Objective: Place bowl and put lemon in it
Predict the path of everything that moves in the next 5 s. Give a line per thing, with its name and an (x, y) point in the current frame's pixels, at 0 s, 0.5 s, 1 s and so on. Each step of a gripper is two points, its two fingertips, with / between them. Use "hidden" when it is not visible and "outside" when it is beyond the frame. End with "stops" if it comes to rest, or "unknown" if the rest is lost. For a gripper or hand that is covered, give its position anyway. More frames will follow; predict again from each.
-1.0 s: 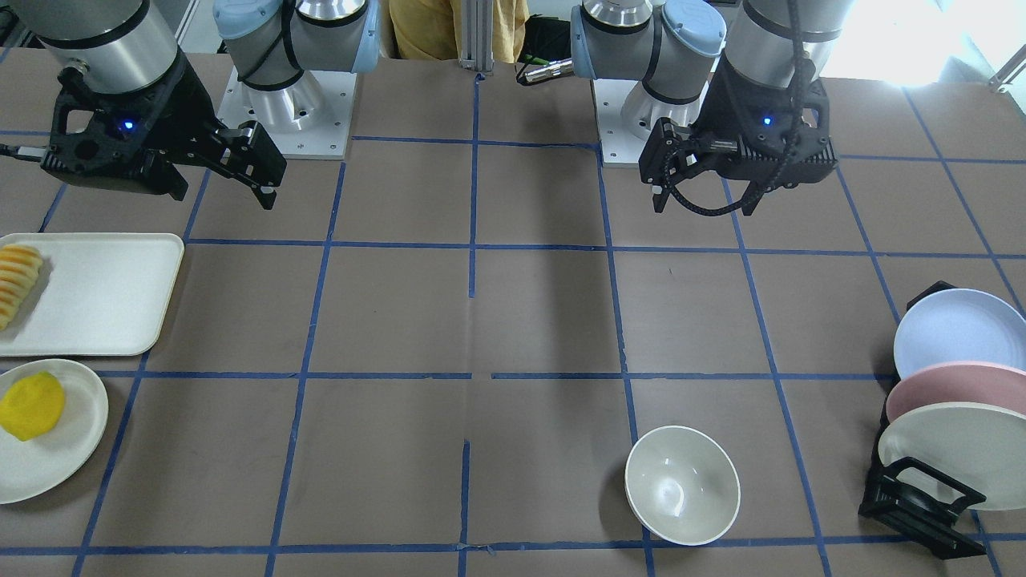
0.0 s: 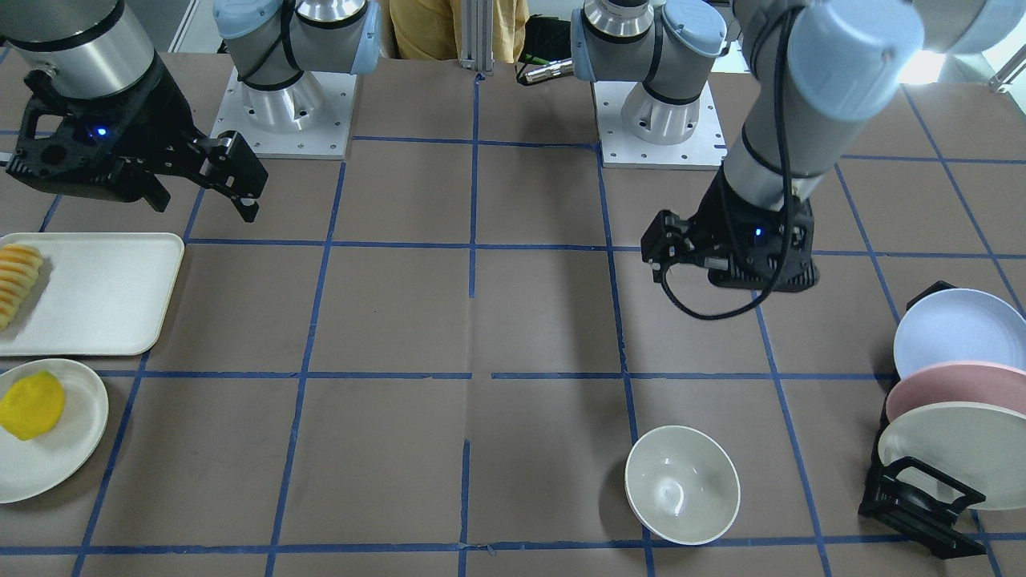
white bowl: (681, 484) (681, 484) (681, 484) (681, 484) (673, 478) (665, 471) (639, 456) (559, 413) (479, 370) (464, 363) (466, 365)
yellow lemon: (30, 404) (30, 404) (30, 404) (30, 404) (31, 404) (32, 404) (37, 398) (59, 375) (80, 351) (171, 341) (281, 335)
robot's left gripper: (732, 278)/(659, 274) (753, 413)/(685, 411) (759, 465)/(696, 462) (739, 483)/(691, 480) (733, 483)/(711, 482) (714, 476)/(714, 476) (670, 455)/(670, 455) (540, 375)/(540, 375) (512, 367)/(512, 367) (517, 373)/(515, 373) (601, 372)/(543, 372)
robot's right gripper: (251, 215)/(169, 205) (146, 262)/(63, 257) (43, 338)/outside (6, 397)/outside (27, 410)/outside (55, 415)/outside (52, 404)/(11, 399) (39, 389)/outside (94, 357)/(45, 351) (199, 334)/(149, 328) (312, 319)/(261, 316)

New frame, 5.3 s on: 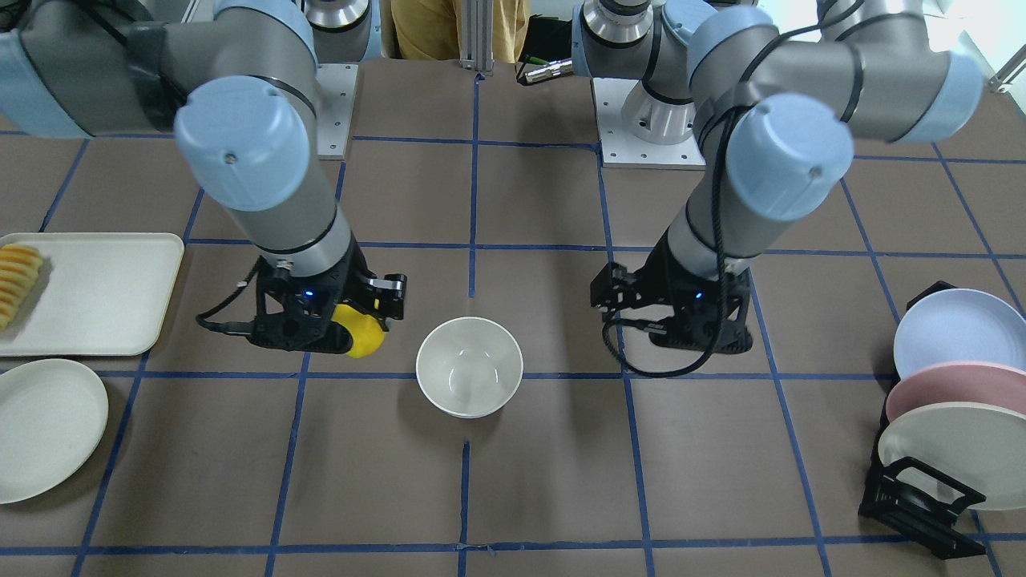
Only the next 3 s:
yellow lemon: (356, 330) (395, 345) (434, 359) (472, 373) stops
robot's left gripper: (682, 321)/(612, 314) (729, 247)/(652, 234) (723, 225)/(646, 214) (730, 219)/(651, 209) stops
robot's right gripper: (389, 326)/(341, 322) (473, 352)/(429, 351) (490, 364)/(449, 363) (494, 367)/(455, 366) (494, 368)/(450, 366) (467, 346)/(402, 341) (332, 316)/(259, 299)

